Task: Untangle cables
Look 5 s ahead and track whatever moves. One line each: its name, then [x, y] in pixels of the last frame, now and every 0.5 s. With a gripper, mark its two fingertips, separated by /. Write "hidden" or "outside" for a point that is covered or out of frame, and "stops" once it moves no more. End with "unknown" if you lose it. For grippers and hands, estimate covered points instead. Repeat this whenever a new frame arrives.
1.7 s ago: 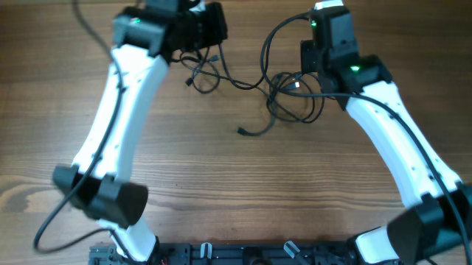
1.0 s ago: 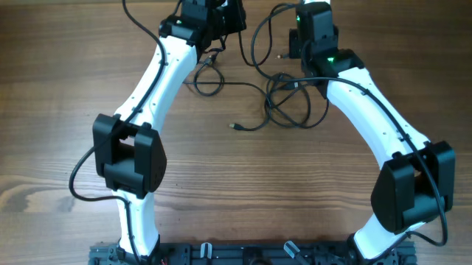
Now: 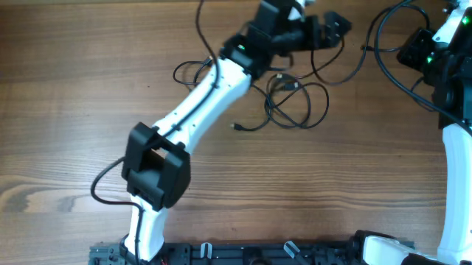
black USB cable: [354, 57] [427, 53] [451, 97] [448, 129] [445, 135] stops
black cable with small loop: [226, 91] [226, 91] [226, 91] [226, 91] [226, 91] [226, 91] [226, 91] [225, 85] [222, 58] [213, 47] [203, 39]
coiled black cable: [296, 102] [296, 102] [296, 102] [296, 102] [296, 102] [296, 102] [296, 102] [292, 98] [272, 83] [257, 76] [243, 71]
robot's left gripper: [319, 30]/[351, 26] [272, 26]/[296, 22] [225, 28]/[260, 25] [224, 30]/[259, 27] [227, 32]/[263, 30] [217, 49]/[254, 43] [216, 71]/[241, 86] [217, 78]/[232, 89] [218, 54]/[218, 54] [212, 6]/[213, 6] outside
robot's right gripper: [414, 35]/[415, 35] outside outside outside [467, 80]/outside [343, 41]/[374, 53] [347, 40]/[379, 55] [347, 44]/[379, 59] [346, 46]/[379, 61] [322, 43]/[354, 54] [299, 46]/[327, 52]

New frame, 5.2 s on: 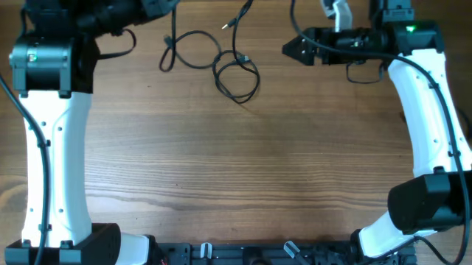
black cable with small loop: [199, 35] [192, 31] [174, 20] [154, 24] [177, 37] [205, 39] [213, 43] [218, 51] [223, 59] [296, 49] [413, 25]
coiled black cable: [237, 69] [235, 65] [233, 67] [236, 78] [240, 83] stops
robot's left gripper: outside outside outside outside outside outside outside [207, 3]/[207, 3] [219, 9]/[220, 4] [187, 22]/outside [184, 34]/[219, 12]
robot's right gripper: [282, 50]/[305, 49] [240, 57]/[252, 48] [250, 47]/[250, 47] [238, 88]/[241, 87] [234, 78]/[261, 74] [219, 60]/[242, 66] [222, 51]/[241, 40] [201, 62]/[210, 47] [209, 46]/[209, 45] [263, 29]/[263, 29] outside

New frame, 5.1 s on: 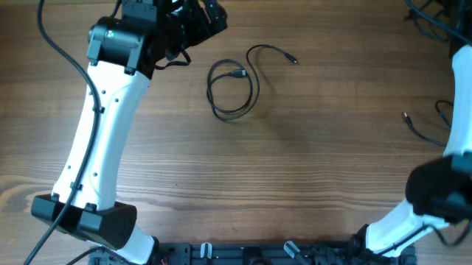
black cable with small loop: [437, 21] [437, 38] [437, 56] stops
coiled black cable: [240, 83] [240, 83] [240, 83] [240, 83] [240, 83] [240, 83] [238, 82] [236, 81] [412, 102] hidden hidden
robot's left gripper: [189, 35]/[224, 14] [196, 37]/[232, 17] [196, 37]/[232, 17] [191, 38]/[227, 21] [144, 52]/[168, 34] [134, 67]/[159, 47] [137, 68]/[162, 49] [137, 69]/[162, 49] [137, 68]/[162, 48] [137, 67]/[162, 47] [142, 63]/[167, 43]
robot's right gripper: outside [437, 15]/[449, 25] [458, 0]/outside [387, 22]/[399, 37] [262, 73]/[283, 75] [247, 102]/[264, 105] [230, 100]/[241, 102] [240, 96]/[241, 96] [439, 20]/[439, 20] outside outside

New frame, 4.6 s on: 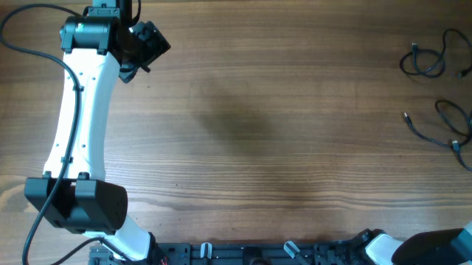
robot's left gripper: [137, 67]/[162, 47] [142, 62]/[167, 42] [144, 60]/[169, 41] [144, 62]/[176, 38] [152, 46]/[189, 35] stops
robot's right gripper: outside outside outside [467, 42]/outside [342, 47]/[381, 47] [324, 52]/[362, 63] [325, 67]/[365, 71] [340, 101]/[385, 92] [337, 133]/[378, 123] [329, 140]/[366, 132] [329, 140]/[366, 132]

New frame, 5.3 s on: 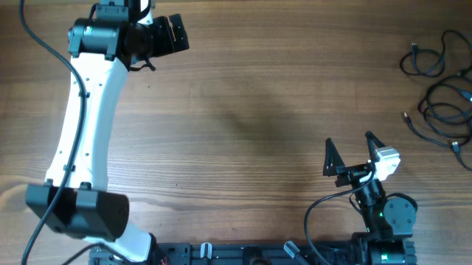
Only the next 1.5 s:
robot's left gripper: [148, 46]/[186, 36] [130, 91]/[167, 84] [123, 134]/[158, 128] [119, 144]/[154, 137]

